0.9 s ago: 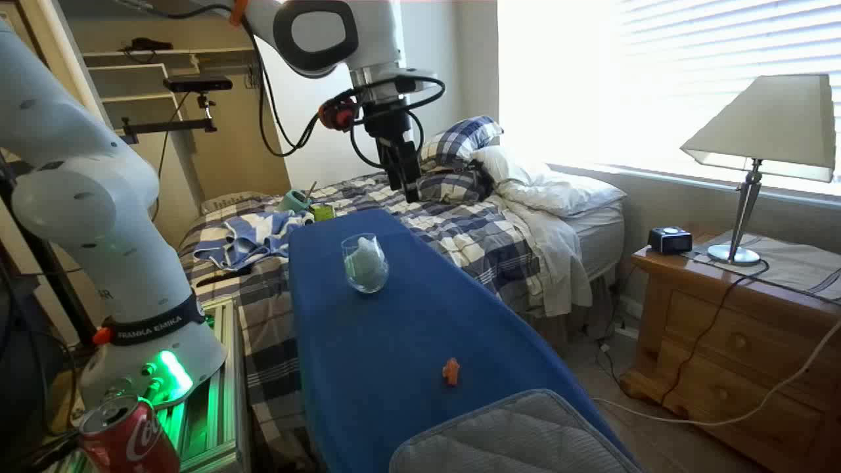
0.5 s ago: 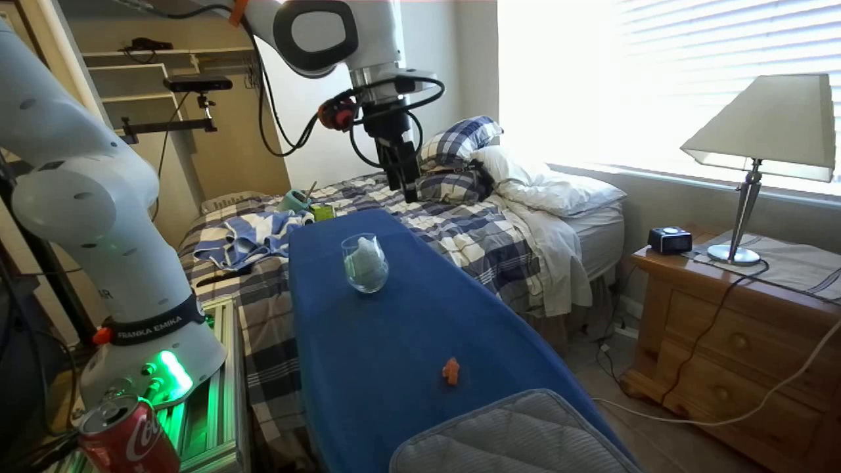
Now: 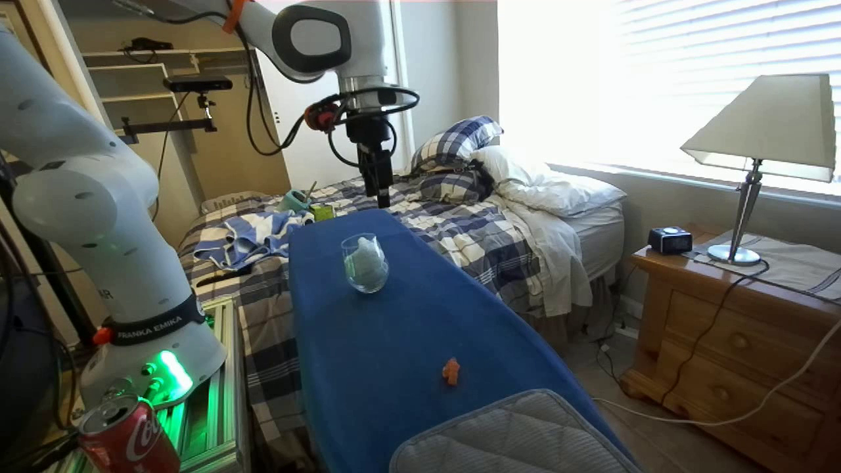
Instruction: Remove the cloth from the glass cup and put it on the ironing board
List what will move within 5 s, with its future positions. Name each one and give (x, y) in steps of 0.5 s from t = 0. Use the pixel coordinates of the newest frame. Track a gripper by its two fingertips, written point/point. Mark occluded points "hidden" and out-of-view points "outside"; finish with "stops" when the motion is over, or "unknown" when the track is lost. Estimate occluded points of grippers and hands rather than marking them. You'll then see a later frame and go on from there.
gripper: (384, 207)/(373, 197) (364, 214)/(359, 209) (358, 225)/(357, 225) (363, 231)/(361, 230) (366, 231)/(363, 231) (366, 236)/(362, 235) (365, 240)/(359, 238) (365, 243)/(358, 241) (366, 243)/(357, 240) (366, 247)/(355, 243) (365, 250)/(355, 247)

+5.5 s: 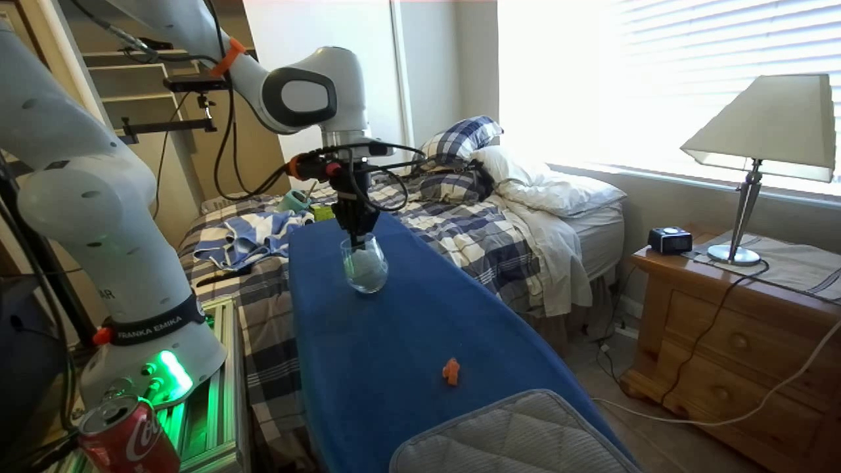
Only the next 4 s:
pale green cloth: (367, 265) (366, 257) (365, 248) (364, 212) (376, 185) (385, 169) (392, 198) (398, 252) (405, 305)
gripper: (360, 251)/(358, 251) (365, 242)/(364, 242) (372, 209)/(371, 209) (375, 167)/(374, 167) (376, 120)/(375, 120) (380, 91)/(379, 91) (381, 108)/(381, 108) (383, 153)/(383, 153) (384, 174)/(380, 172)

